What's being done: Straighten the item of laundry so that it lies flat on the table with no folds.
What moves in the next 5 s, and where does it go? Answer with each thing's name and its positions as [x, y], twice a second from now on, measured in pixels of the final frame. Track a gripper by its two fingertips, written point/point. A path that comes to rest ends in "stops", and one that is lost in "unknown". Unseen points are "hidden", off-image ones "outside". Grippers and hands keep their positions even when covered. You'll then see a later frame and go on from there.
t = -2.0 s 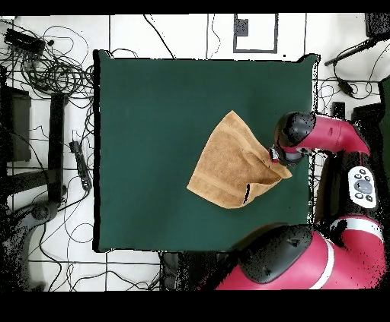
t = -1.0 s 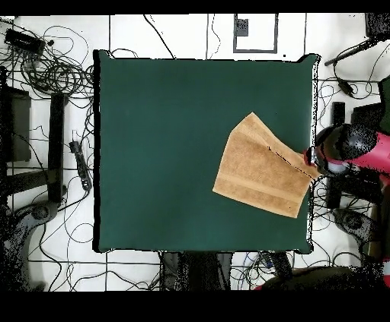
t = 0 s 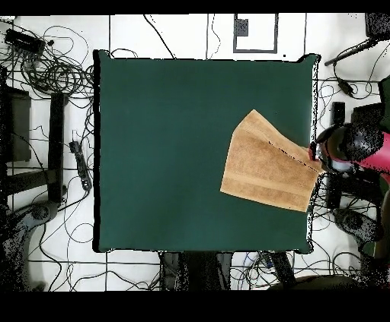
tan towel: [270, 164] [268, 162] [267, 161] [266, 160] [266, 159] [266, 159] [266, 157] [265, 156] [264, 154] [263, 154] [260, 153]
gripper: [319, 157]/[319, 157] [318, 154]/[318, 154] [308, 148]/[308, 148] [306, 145]/[306, 145] [304, 143]/[304, 143] [305, 142]/[305, 142] [304, 138]/[304, 138] [299, 130]/[299, 130] [292, 124]/[292, 124] [292, 124]/[292, 124] [288, 121]/[288, 121]

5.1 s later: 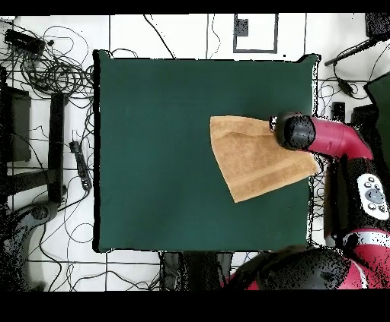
gripper: [281, 118]/[281, 118] [267, 110]/[267, 110] [267, 109]/[267, 109] [267, 109]/[267, 109] [267, 109]/[267, 109] [267, 109]/[267, 109] [267, 109]/[267, 109] [268, 109]/[268, 109] [268, 108]/[268, 108] [268, 110]/[268, 110] [269, 112]/[269, 112]

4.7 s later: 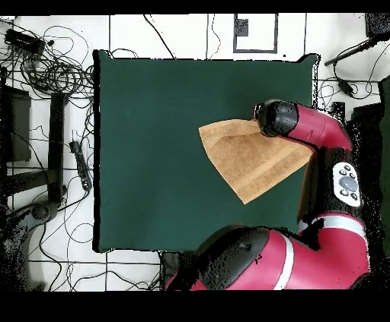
gripper: [270, 110]/[270, 110] [269, 112]/[269, 112] [269, 112]/[269, 112] [268, 113]/[271, 113] [261, 117]/[274, 118] [261, 118]/[273, 118] [262, 117]/[274, 118] [264, 118]/[277, 119] [272, 120]/[285, 121] [283, 114]/[298, 116] [289, 116]/[303, 118]

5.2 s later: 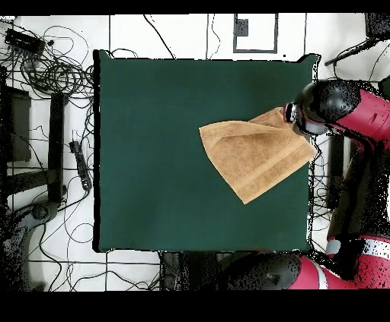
gripper: [292, 119]/[305, 121] [291, 129]/[304, 131] [281, 136]/[293, 137] [271, 132]/[283, 133] [271, 126]/[283, 127] [274, 121]/[286, 122] [272, 120]/[284, 121] [272, 118]/[284, 119] [273, 113]/[285, 114] [270, 104]/[282, 105] [263, 94]/[275, 94]

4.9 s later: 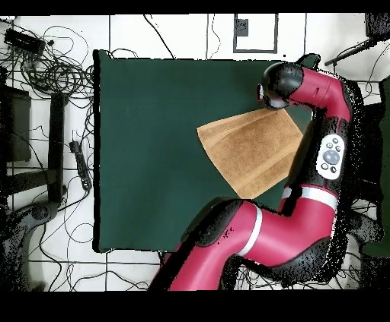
gripper: [265, 96]/[277, 96] [256, 90]/[268, 90] [257, 86]/[269, 87] [272, 81]/[285, 82] [284, 88]/[297, 90] [290, 95]/[302, 96] [285, 103]/[297, 104] [277, 113]/[289, 114] [277, 120]/[289, 121] stops

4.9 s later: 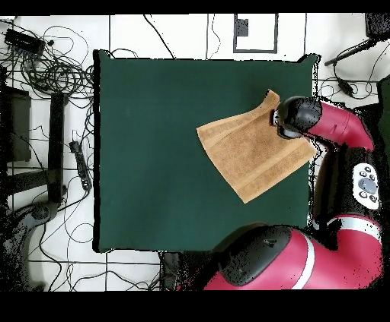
tan towel: [256, 147] [256, 147] [256, 147] [256, 147] [256, 144] [255, 137] [253, 131] stops
gripper: [277, 119]/[289, 120] [272, 122]/[284, 123] [272, 121]/[284, 122] [272, 121]/[284, 122] [271, 119]/[283, 119] [267, 108]/[279, 107] [264, 100]/[275, 100] stops

